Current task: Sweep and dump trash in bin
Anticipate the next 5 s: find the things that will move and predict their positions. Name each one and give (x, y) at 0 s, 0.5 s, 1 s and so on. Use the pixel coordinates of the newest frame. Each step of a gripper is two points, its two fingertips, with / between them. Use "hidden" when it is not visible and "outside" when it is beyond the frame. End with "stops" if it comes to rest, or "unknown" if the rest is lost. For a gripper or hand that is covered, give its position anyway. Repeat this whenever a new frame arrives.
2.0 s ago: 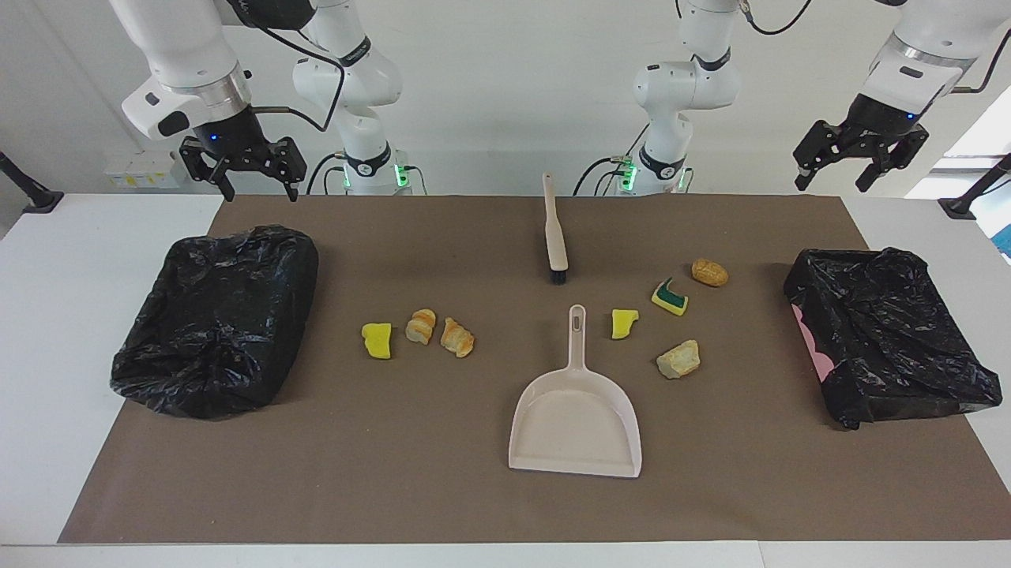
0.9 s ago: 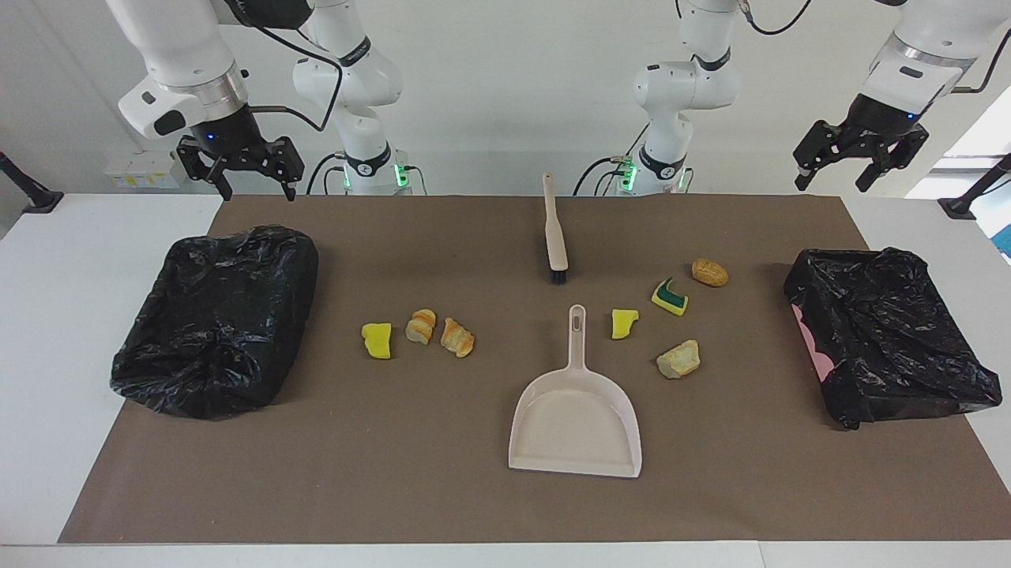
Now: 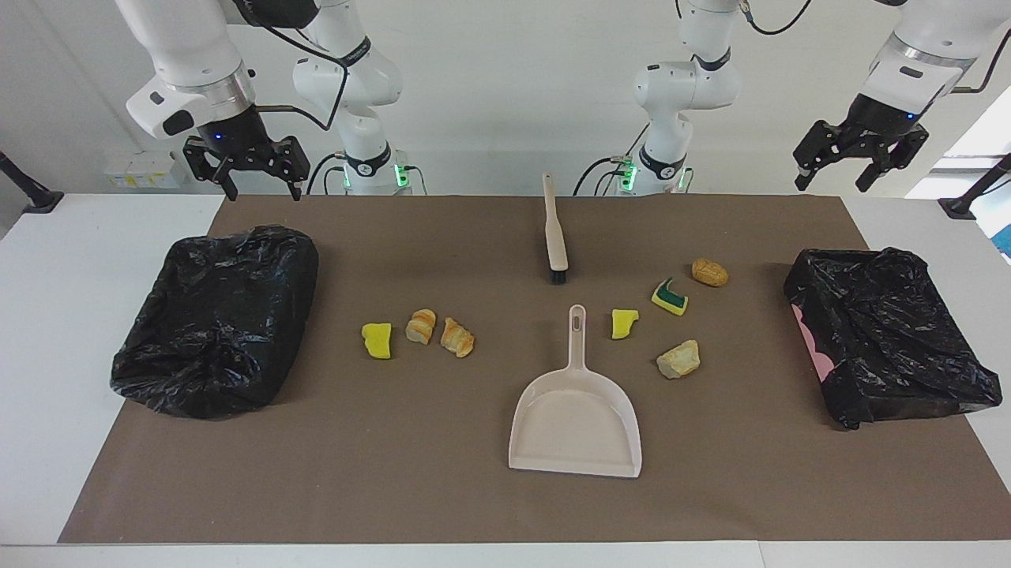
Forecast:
beige dustpan: (575, 412) (575, 412) (575, 412) (575, 412) (575, 412) (575, 412) (575, 412) (575, 412) (574, 412) (552, 417) (521, 415)
beige hand brush: (554, 235) (554, 235) (554, 235) (554, 235) (554, 235) hidden hidden hidden hidden hidden (605, 241)
robot's left gripper: (804, 186)/(860, 187) (804, 186)/(860, 187) (804, 186)/(860, 186) (791, 185)/(848, 187) (678, 187)/(731, 191) (592, 193)/(637, 197) (556, 189)/(597, 191) (537, 194)/(574, 196) (535, 204)/(570, 205) (546, 207)/(556, 208) (572, 207)/(583, 205)
robot's right gripper: (236, 197)/(295, 197) (239, 200)/(297, 200) (264, 242)/(322, 238) (327, 289)/(382, 282) (419, 316)/(470, 313) (497, 329)/(545, 331) (546, 342)/(592, 344) (555, 337)/(596, 338) (557, 343)/(583, 344) (550, 346)/(566, 347) (507, 339)/(524, 338)

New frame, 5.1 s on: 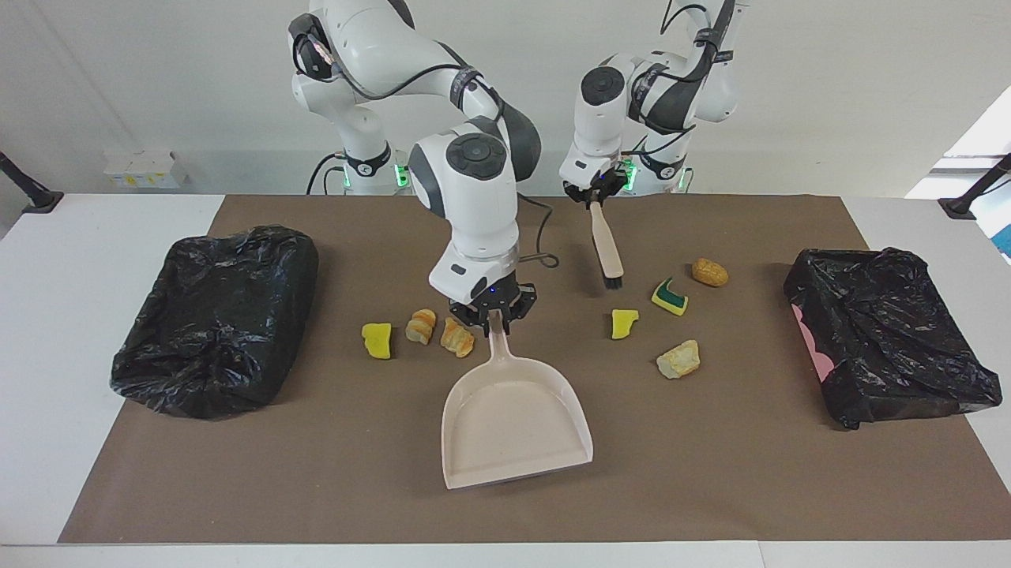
beige dustpan: (512, 413) (522, 362) (531, 331) (538, 306) (540, 304) (544, 307) stops
beige hand brush: (605, 241) (680, 250) (708, 251) (722, 248) (705, 272) (671, 289) (615, 284) (582, 282) (628, 297) (696, 335) (718, 357)
green and yellow sponge: (670, 297) (670, 297) (670, 297) (670, 297) (665, 301) (635, 307) (582, 295) (546, 296) stops
brown bread roll: (709, 271) (709, 271) (709, 271) (709, 271) (691, 289) (656, 308) (599, 299) (562, 306) stops
yellow sponge piece: (624, 322) (624, 322) (624, 322) (624, 322) (624, 322) (609, 327) (576, 318) (545, 325) stops
robot's left gripper: (588, 207)/(598, 205) (650, 215)/(659, 211) (688, 215)/(697, 209) (689, 216)/(697, 210) (670, 243)/(678, 237) (644, 263)/(653, 260) (605, 252)/(616, 252) (570, 245)/(580, 246) (608, 245)/(620, 246) (697, 292)/(709, 294) (717, 316)/(729, 320)
robot's right gripper: (487, 333)/(504, 330) (462, 310)/(474, 300) (469, 292)/(474, 280) (484, 288)/(485, 276) (484, 292)/(485, 280) (488, 297)/(489, 285) stops

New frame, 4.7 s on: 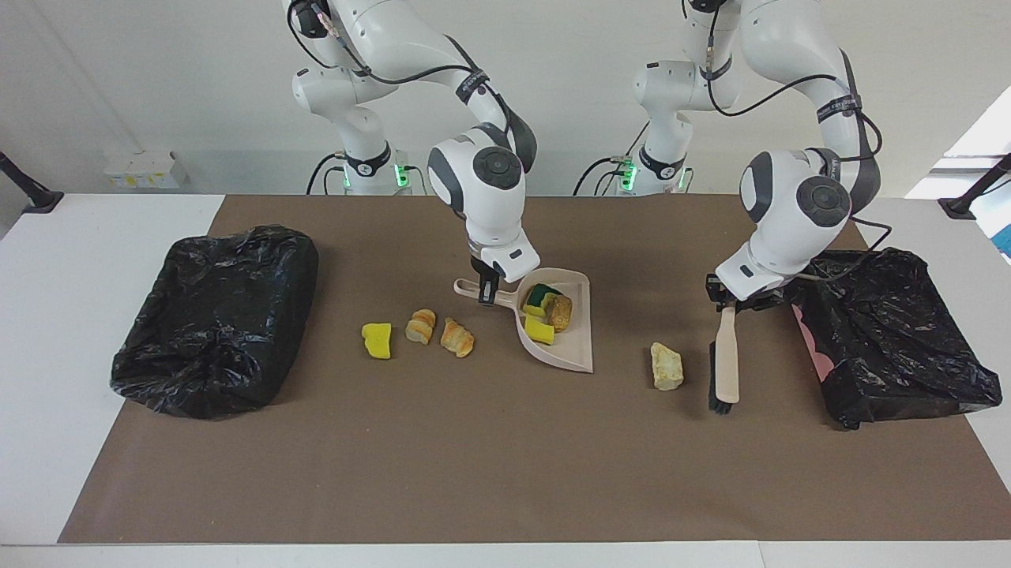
beige dustpan: (548, 314) (548, 314) (548, 314) (543, 315) (535, 312) (505, 307) (431, 302) (330, 298) (231, 286) (166, 276) (144, 262)
beige hand brush: (725, 355) (708, 356) (645, 329) (590, 298) (598, 301) (596, 293) (564, 255) (551, 229) stops
green and yellow sponge: (540, 300) (540, 300) (539, 300) (530, 298) (520, 296) (489, 293) (415, 289) (319, 284) (222, 270) (164, 259) (195, 259)
brown bread roll: (559, 311) (559, 311) (557, 311) (541, 309) (533, 307) (503, 302) (429, 297) (331, 293) (234, 282) (179, 276) (198, 286)
yellow sponge piece: (539, 330) (539, 330) (538, 330) (531, 331) (524, 331) (495, 326) (420, 325) (317, 322) (212, 308) (148, 297) (162, 297)
pale bread chunk: (667, 366) (664, 364) (617, 335) (565, 305) (557, 307) (528, 300) (458, 292) (361, 289) (268, 280) (216, 280) (231, 290)
robot's left gripper: (720, 309)/(732, 312) (717, 315)/(729, 319) (660, 290)/(670, 296) (603, 261)/(612, 266) (593, 262)/(604, 263) (581, 257)/(591, 257) (549, 223)/(559, 222) (537, 199)/(546, 198) (535, 199)/(545, 198) (529, 200)/(552, 199) (541, 232)/(580, 234)
robot's right gripper: (488, 304)/(490, 292) (488, 304)/(490, 292) (488, 304)/(490, 292) (483, 305)/(486, 293) (473, 306)/(475, 293) (440, 309)/(440, 296) (356, 307)/(357, 292) (247, 302)/(249, 287) (131, 279)/(138, 265) (53, 249)/(61, 235) (65, 234)/(74, 219)

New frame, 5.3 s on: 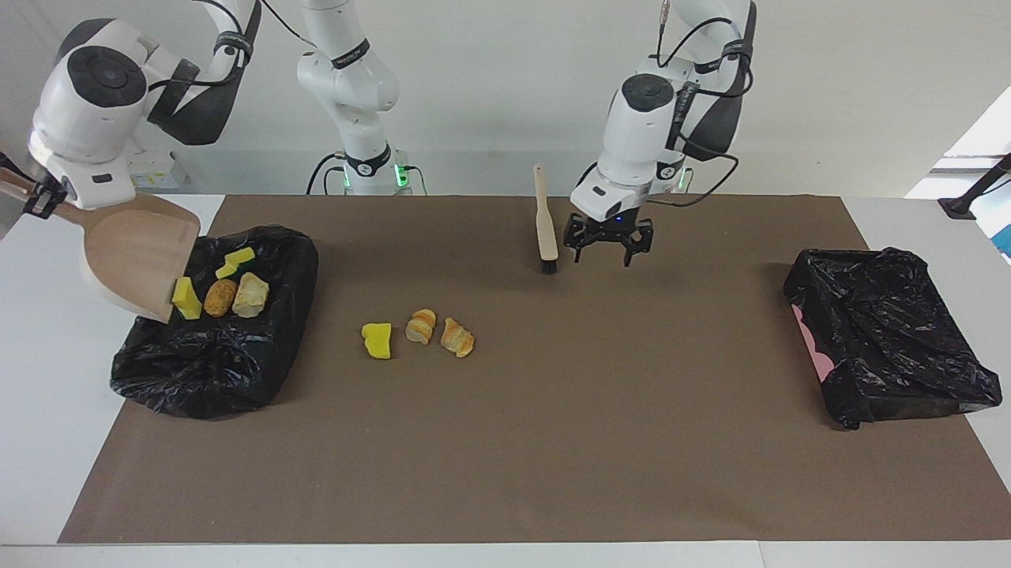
beige dustpan: (133, 251) (166, 257) (262, 280) (346, 320) (417, 363) (473, 379) (521, 388) (544, 390) (555, 391) stops
robot's left gripper: (575, 259)/(620, 262) (680, 240)/(735, 243) (741, 197)/(801, 203) (752, 184)/(811, 191) (755, 182)/(814, 189) (756, 183)/(815, 189) (756, 183)/(815, 189) (756, 183)/(815, 189) (756, 183)/(815, 189) (756, 183)/(815, 189) (741, 193)/(801, 201)
robot's right gripper: (42, 212)/(52, 198) (77, 219)/(86, 205) (176, 251)/(184, 238) (290, 275)/(301, 263) (373, 298)/(387, 291) (456, 307)/(472, 305) (528, 315)/(543, 314) (540, 321)/(555, 321) (545, 323)/(565, 323) (534, 280)/(578, 280) (531, 231)/(571, 230)

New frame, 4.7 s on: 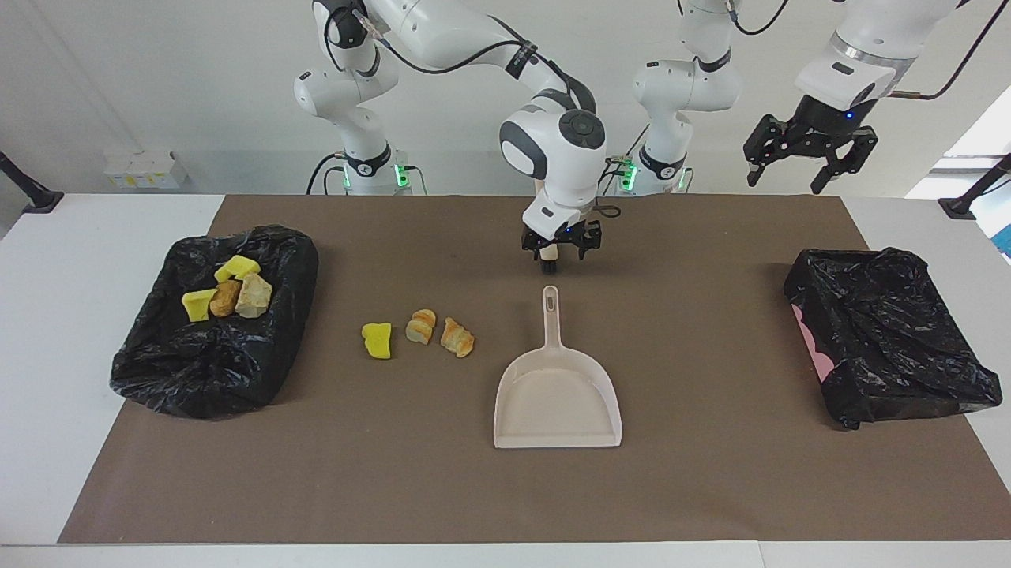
beige dustpan: (556, 391) (556, 391) (556, 391) (556, 391) (556, 391) (556, 391) (553, 394) (553, 388) (536, 350) (533, 328) (533, 316)
beige hand brush: (545, 226) (545, 226) (545, 226) (545, 226) (545, 226) (521, 244) (471, 268) (393, 308) (351, 320) (378, 318) (447, 309)
yellow sponge piece: (378, 339) (378, 339) (378, 339) (378, 339) (378, 339) (378, 339) (378, 339) (378, 339) (378, 339) (401, 336) (468, 328)
small croissant piece: (420, 327) (420, 327) (420, 327) (420, 327) (420, 327) (420, 327) (420, 327) (420, 327) (420, 327) (430, 323) (482, 308)
golden croissant piece: (457, 338) (457, 338) (457, 338) (457, 338) (457, 338) (457, 338) (457, 338) (457, 338) (454, 333) (458, 330) (512, 307)
robot's left gripper: (755, 183)/(814, 189) (712, 211)/(772, 221) (612, 273)/(664, 282) (535, 300)/(580, 306) (531, 310)/(573, 315) (538, 319)/(568, 322) (549, 325)/(564, 326) (578, 315)/(592, 320) (592, 299)/(600, 311) (596, 292)/(602, 304) (594, 285)/(599, 296)
robot's right gripper: (537, 260)/(579, 259) (526, 215)/(565, 214) (523, 187)/(559, 185) (525, 191)/(557, 189) (538, 198)/(548, 198) (525, 210)/(535, 211) (476, 233)/(487, 235) (400, 268)/(411, 271) (345, 281)/(357, 282) (367, 276)/(378, 276) (439, 270)/(450, 269)

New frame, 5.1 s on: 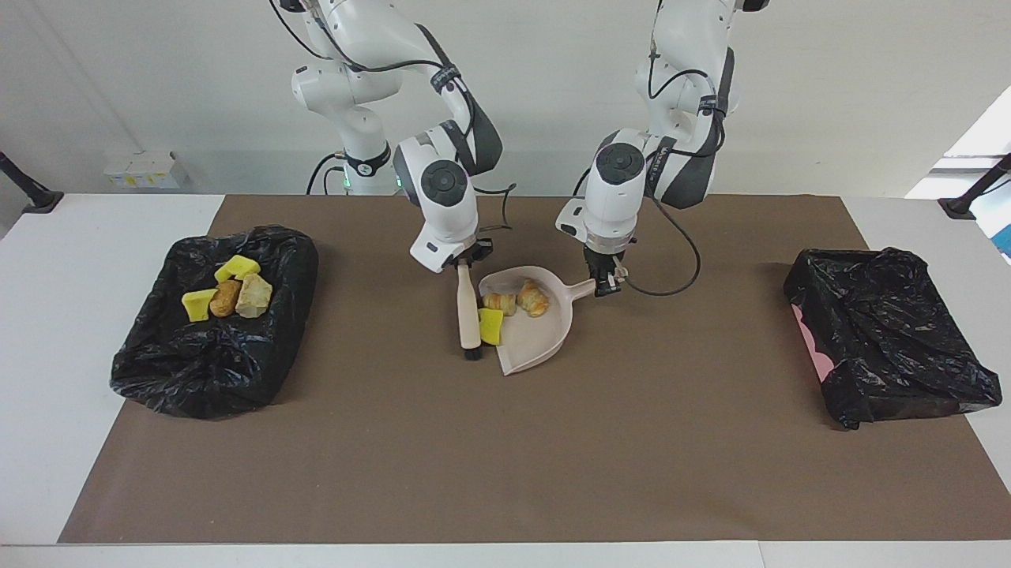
beige dustpan: (532, 314) (540, 314) (555, 319) (605, 319) (710, 316) (820, 295) (904, 279) (940, 273) (953, 274) (961, 276) (964, 273)
beige hand brush: (468, 306) (477, 299) (468, 291) (493, 266) (532, 239) (538, 241) stops
yellow sponge piece: (490, 325) (505, 320) (521, 323) (569, 321) (670, 316) (787, 299) (874, 286) (909, 280) (910, 287) (883, 316) (883, 322)
small croissant piece: (501, 303) (515, 300) (531, 302) (579, 302) (674, 294) (775, 276) (852, 262) (884, 257) (898, 258) (901, 269) (870, 289)
golden croissant piece: (532, 298) (547, 300) (564, 305) (614, 306) (713, 302) (817, 279) (896, 261) (932, 253) (947, 252) (946, 260) (912, 276)
robot's left gripper: (594, 284)/(599, 295) (599, 285)/(604, 297) (622, 293)/(627, 305) (660, 295)/(665, 307) (786, 283)/(795, 296) (894, 251)/(909, 262) (961, 222)/(978, 231) (1000, 209)/outside outside outside outside
robot's right gripper: (458, 266)/(469, 265) (482, 254)/(493, 252) (445, 254)/(456, 252) (482, 223)/(493, 222) (521, 202)/(532, 201) (528, 209)/(538, 208) (530, 210)/(542, 210) (518, 207)/(557, 207) (461, 212)/(508, 209) (378, 239)/(430, 232) (290, 240)/(346, 238)

